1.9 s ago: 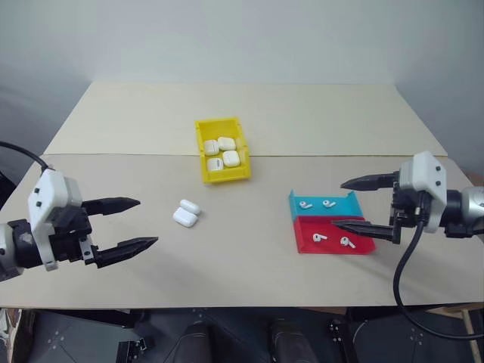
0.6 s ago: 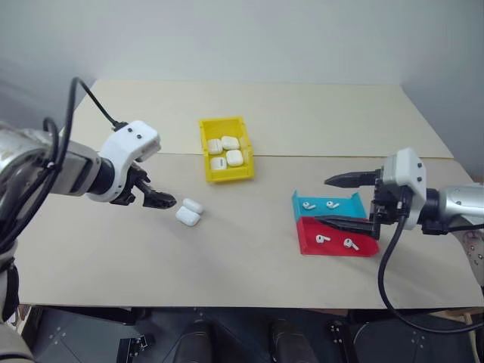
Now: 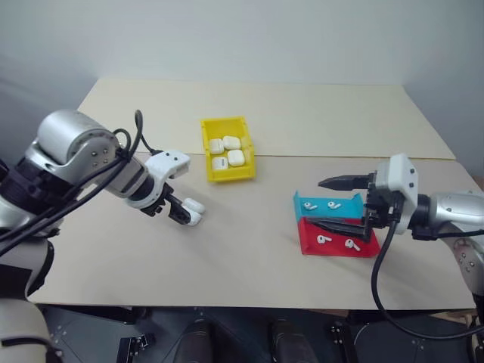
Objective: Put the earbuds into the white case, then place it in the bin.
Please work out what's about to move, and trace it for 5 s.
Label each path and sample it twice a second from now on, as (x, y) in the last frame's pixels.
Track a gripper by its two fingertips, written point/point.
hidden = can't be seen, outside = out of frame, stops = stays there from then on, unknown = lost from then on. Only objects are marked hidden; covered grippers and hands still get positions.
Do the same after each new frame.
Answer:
white earbud charging case: (191, 212) (191, 212) (191, 212) (185, 211) (175, 172) (211, 160) (240, 171) (247, 181) (247, 182) stops
left gripper: (185, 211)/(188, 222) (187, 213)/(199, 229) (184, 211)/(200, 226) (179, 209)/(192, 224) (174, 174)/(190, 187) (211, 158)/(227, 181) (238, 164)/(255, 195) (245, 173)/(262, 206) stops
right gripper: (318, 184)/(306, 219) (315, 191)/(304, 227) (316, 191)/(303, 226) (316, 189)/(303, 226) (317, 179)/(304, 216) (328, 181)/(322, 219) (345, 209)/(344, 239) (354, 225)/(350, 246) (355, 232)/(352, 248) (355, 236)/(351, 248) (354, 238)/(351, 247)

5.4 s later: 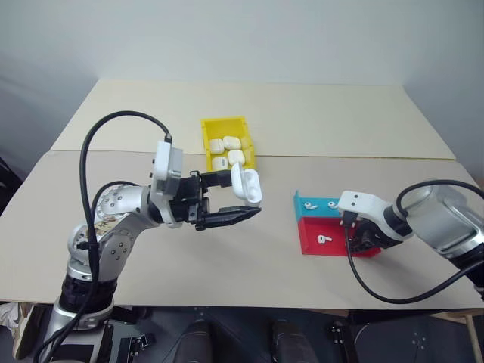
white earbud charging case: (247, 185) (245, 184) (244, 178) (258, 151) (265, 152) (272, 153) (275, 156) (273, 159) (269, 160) (264, 161) (259, 162)
white earbud: (352, 244) (344, 238) (330, 215) (290, 110) (285, 121) (280, 132) (278, 138) (277, 149) (273, 152) (268, 152) (262, 152)
left gripper: (245, 178)/(262, 209) (244, 177)/(260, 208) (242, 172)/(259, 202) (256, 148)/(272, 176) (263, 149)/(279, 177) (270, 150)/(287, 178) (272, 152)/(289, 179) (271, 155)/(288, 183) (267, 156)/(283, 184) (262, 157)/(279, 185) (258, 157)/(275, 185)
right gripper: (353, 240)/(351, 247) (345, 235)/(343, 241) (329, 212)/(327, 218) (287, 106)/(281, 113) (282, 116)/(277, 124) (277, 127)/(272, 135) (275, 133)/(270, 142) (281, 123)/(268, 156) (319, 108)/(301, 146) (329, 138)/(318, 168) (331, 180)/(329, 199)

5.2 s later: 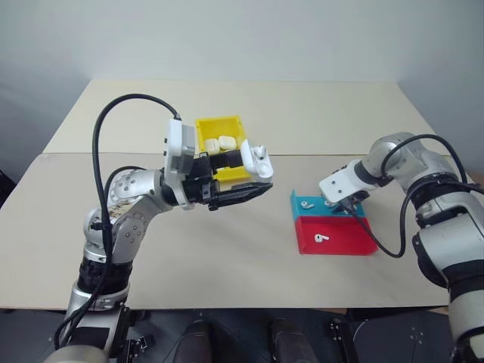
white earbud charging case: (257, 162) (256, 162) (255, 162) (258, 162) (268, 159) (271, 160) (271, 160) (271, 160) (283, 160) (290, 157) (251, 135)
white earbud: (260, 152) (259, 152) (258, 153) (262, 153) (273, 151) (277, 150) (277, 150) (277, 151) (287, 153) (293, 150) hidden
white earbud: (330, 203) (328, 203) (325, 201) (319, 181) (306, 141) (283, 152) (278, 165) (278, 166) (290, 164) (296, 161) hidden
left gripper: (256, 157)/(273, 185) (254, 157)/(272, 185) (253, 158)/(271, 185) (256, 158)/(274, 185) (266, 156)/(283, 184) (269, 156)/(286, 186) (269, 156)/(286, 185) (269, 156)/(286, 185) (281, 155)/(295, 181) (287, 152)/(301, 177) (245, 136)/(264, 147)
right gripper: (332, 197)/(333, 211) (328, 199)/(330, 208) (325, 198)/(326, 203) (318, 178)/(317, 186) (304, 137)/(301, 147) (283, 147)/(277, 157) (276, 154)/(270, 178) (295, 147)/(290, 183) (299, 126)/(299, 129) (256, 138)/(256, 142) (290, 131)/(290, 134)

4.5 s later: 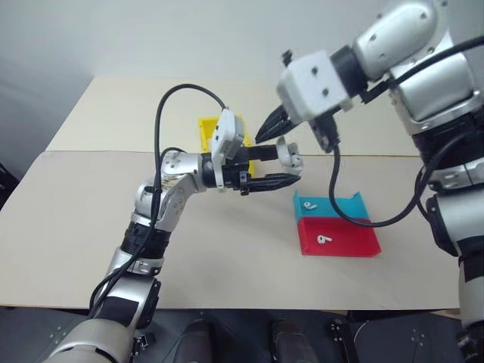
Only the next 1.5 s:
white earbud charging case: (290, 157) (251, 135) (216, 119) (231, 134)
left gripper: (287, 152)/(301, 177) (245, 136)/(264, 147) (207, 124)/(231, 124) (222, 133)/(243, 135)
right gripper: (256, 138)/(256, 142) (290, 131)/(290, 134) (306, 139)/(306, 142) (296, 156)/(296, 158)

